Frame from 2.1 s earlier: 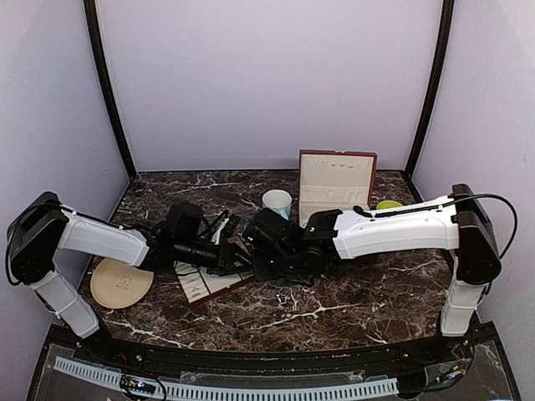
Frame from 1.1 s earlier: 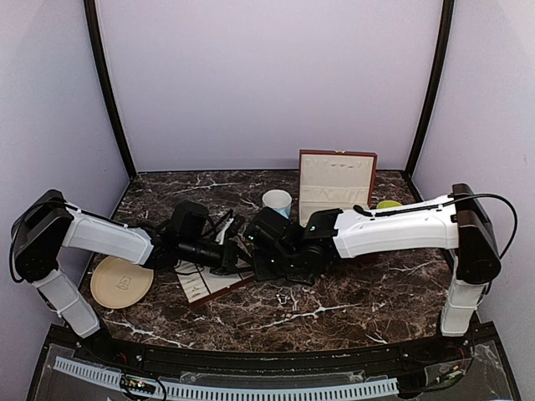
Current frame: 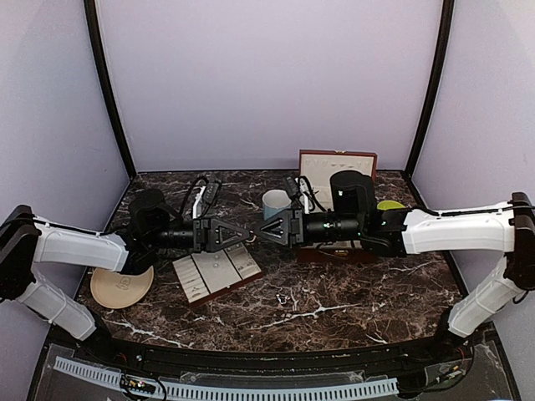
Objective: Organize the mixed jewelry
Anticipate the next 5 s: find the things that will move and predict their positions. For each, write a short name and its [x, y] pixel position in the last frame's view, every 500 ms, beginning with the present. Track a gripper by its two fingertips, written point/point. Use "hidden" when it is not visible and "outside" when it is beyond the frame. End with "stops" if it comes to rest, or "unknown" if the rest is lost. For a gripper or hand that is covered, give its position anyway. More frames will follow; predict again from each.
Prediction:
beige jewelry tray with brown rim: [217, 271] [217, 271] [217, 271] [217, 271] [217, 271] [217, 271] [217, 271] [225, 272] [237, 273] [247, 272] [247, 272]
gold ring: [252, 238] [250, 240] [250, 241] [253, 241] [259, 241] [263, 239] [265, 240] [265, 241] [267, 243] [266, 257] [259, 277]
robot's left gripper: [249, 235]/[249, 235] [248, 236]/[248, 236] [248, 237]/[248, 237] [250, 239]/[248, 239] [213, 219]/[225, 217] [179, 240]/[196, 234] [178, 251]/[195, 246] [181, 266]/[196, 261] [203, 286]/[218, 282] [215, 288]/[229, 285] [199, 244]/[214, 240]
robot's right gripper: [254, 231]/[262, 233] [250, 236]/[253, 237] [250, 236]/[252, 237] [252, 237]/[253, 237] [262, 236]/[263, 236] [266, 235]/[267, 236] [268, 236]/[269, 236] [269, 236]/[270, 236] [271, 239]/[273, 240] [269, 252]/[271, 252] [260, 277]/[262, 277]

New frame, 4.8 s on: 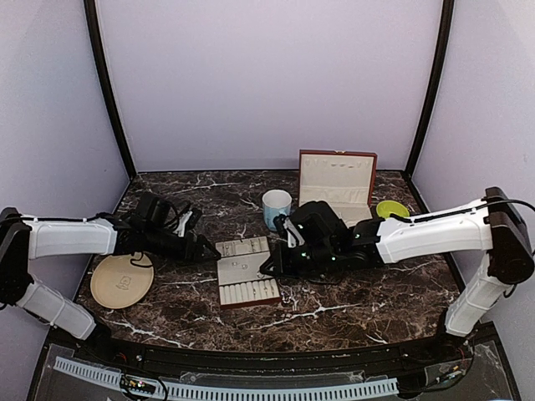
gold ring: [260, 274] [257, 283] [258, 286] [259, 288] [256, 290] stops
robot's right gripper: [261, 270]/[263, 271] [257, 277]/[259, 278] [260, 281]/[262, 282] [261, 282]/[263, 283] [261, 285]/[264, 285] [257, 288]/[260, 288] [255, 284]/[262, 284] [257, 283]/[266, 283] [260, 284]/[264, 284] [259, 284]/[261, 284] [255, 286]/[256, 286]

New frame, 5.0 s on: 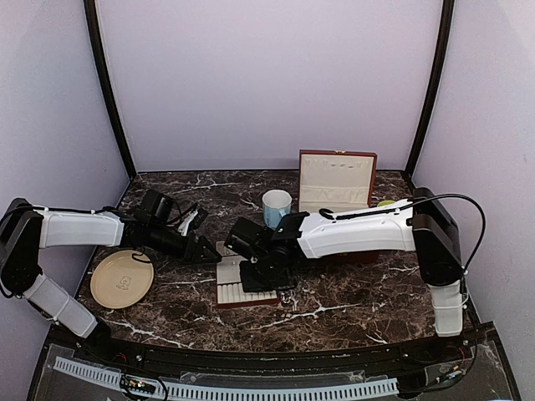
robot's left gripper: [209, 260]/[221, 259] [209, 261]/[221, 259] [209, 261]/[221, 259] [209, 261]/[221, 259] [209, 260]/[221, 259] [203, 250]/[217, 251] [188, 217]/[205, 220] [184, 208]/[202, 212] [185, 210]/[203, 214] stops
robot's right gripper: [255, 287]/[256, 287] [260, 287]/[261, 287] [260, 287]/[261, 287] [258, 289]/[259, 289] [257, 288]/[261, 287] [257, 260]/[271, 259] [311, 274]/[324, 273] [326, 272]/[335, 272] [324, 272]/[331, 273] [323, 271]/[325, 271] [325, 273]/[326, 273]

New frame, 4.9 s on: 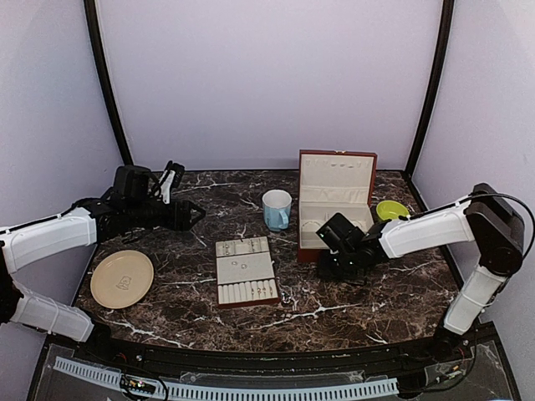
tiny stud earring: hidden [316, 273] [287, 258] [270, 246] [255, 236] [252, 235] [252, 235] [251, 235] [248, 239] [248, 243] [249, 257]
robot's left gripper: [188, 210]/[205, 214] [212, 220]/[225, 227] [225, 222]/[235, 236] [232, 239]/[246, 249] [248, 242]/[256, 243] [253, 241]/[258, 242] [255, 242]/[257, 242] [255, 242]/[257, 242] [253, 246]/[254, 246] [250, 250]/[251, 251] [248, 259]/[249, 260]
robot's right gripper: [324, 272]/[325, 272] [317, 268]/[318, 268] [281, 259]/[282, 259] [266, 254]/[266, 254] [257, 236]/[258, 237] [253, 236]/[254, 237] [253, 236]/[253, 236] [252, 236]/[253, 237] [249, 239]/[256, 244] [248, 241]/[260, 248] [252, 243]/[260, 247]

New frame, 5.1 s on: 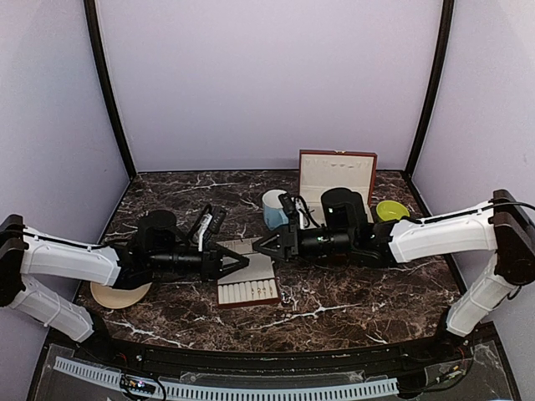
tiny stud earring: [250, 261] [247, 262] [245, 264] [243, 262] [240, 260] [241, 254] [241, 245] [241, 240] [241, 239] [242, 238] [244, 235]
robot's left gripper: [246, 261]/[247, 262] [244, 260]/[245, 263] [242, 263]/[244, 266] [242, 264]/[244, 267] [240, 259]/[245, 271] [228, 244]/[235, 257] [234, 241]/[232, 245] [240, 242]/[239, 243] [242, 245]/[242, 246] stops
robot's right gripper: [254, 247]/[261, 251] [249, 255]/[255, 257] [244, 260]/[248, 261] [244, 262]/[245, 262] [243, 259]/[243, 259] [246, 258]/[247, 258] [244, 241]/[244, 242] stops

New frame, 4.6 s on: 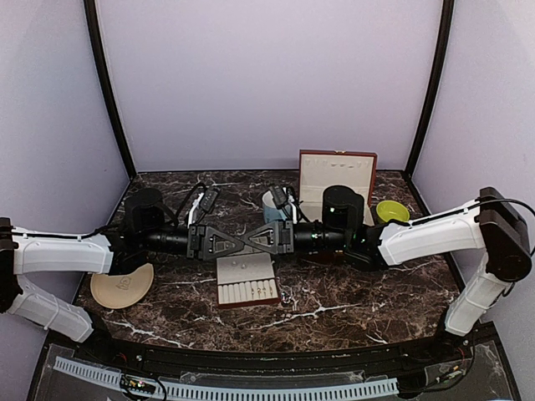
tiny stud earring: [242, 238] [244, 234] [247, 230] [249, 229] [250, 232] [251, 235] [252, 239] [253, 242] [254, 246] [255, 249] [256, 252]
robot's left gripper: [243, 246]/[243, 246] [243, 246]/[243, 246] [241, 243]/[241, 244] [236, 257]/[236, 257] [221, 253]/[222, 253] [220, 263]/[222, 264] [224, 273]/[226, 275] [229, 278]/[231, 280] [222, 272]/[224, 273] [220, 265]/[222, 267] [232, 237]/[233, 239]
robot's right gripper: [242, 241]/[242, 241] [242, 241]/[242, 241] [243, 238]/[249, 239] [256, 229]/[261, 232] [267, 232]/[273, 234] [278, 239]/[284, 240] [287, 244]/[293, 244] [291, 247]/[298, 247] [292, 248]/[299, 247] [290, 251]/[297, 250] [261, 254]/[269, 256]

